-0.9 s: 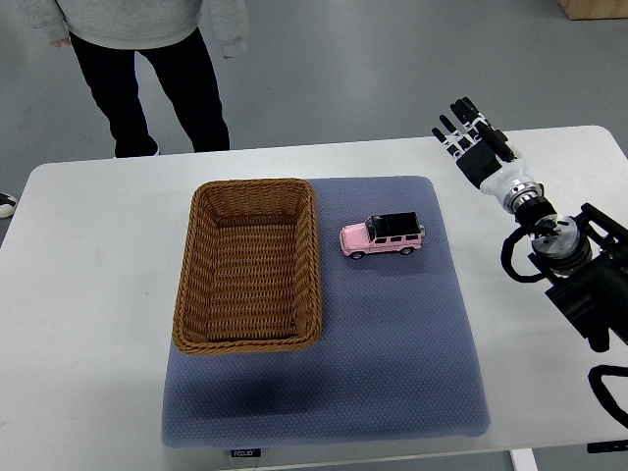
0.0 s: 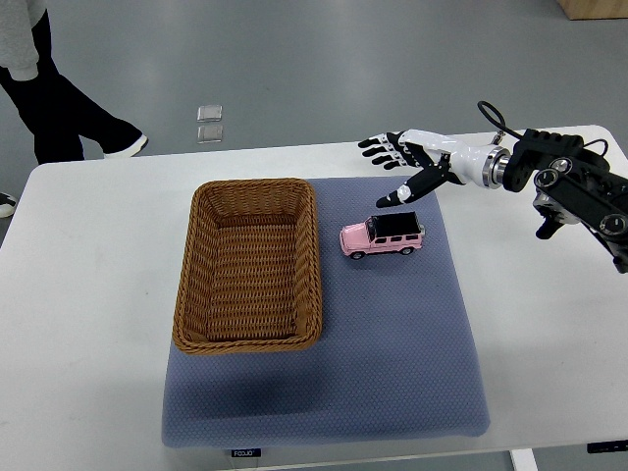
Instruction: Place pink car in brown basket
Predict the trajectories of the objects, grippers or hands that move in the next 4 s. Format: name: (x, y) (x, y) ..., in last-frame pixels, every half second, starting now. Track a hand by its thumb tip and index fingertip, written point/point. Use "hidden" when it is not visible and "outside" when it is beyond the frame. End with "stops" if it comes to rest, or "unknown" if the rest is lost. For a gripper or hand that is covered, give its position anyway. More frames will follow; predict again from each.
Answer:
pink toy car: (382, 235) (382, 235) (382, 235) (389, 226) (344, 216) (265, 205) (268, 232) (263, 249) (253, 252)
black and white robot hand: (378, 204)/(359, 144) (380, 231)/(358, 177) (382, 257)/(357, 210) (386, 241)/(367, 207) (342, 227)/(324, 197) (266, 214)/(246, 183) (268, 241)/(248, 207) (267, 240)/(247, 190) (264, 215)/(243, 143)

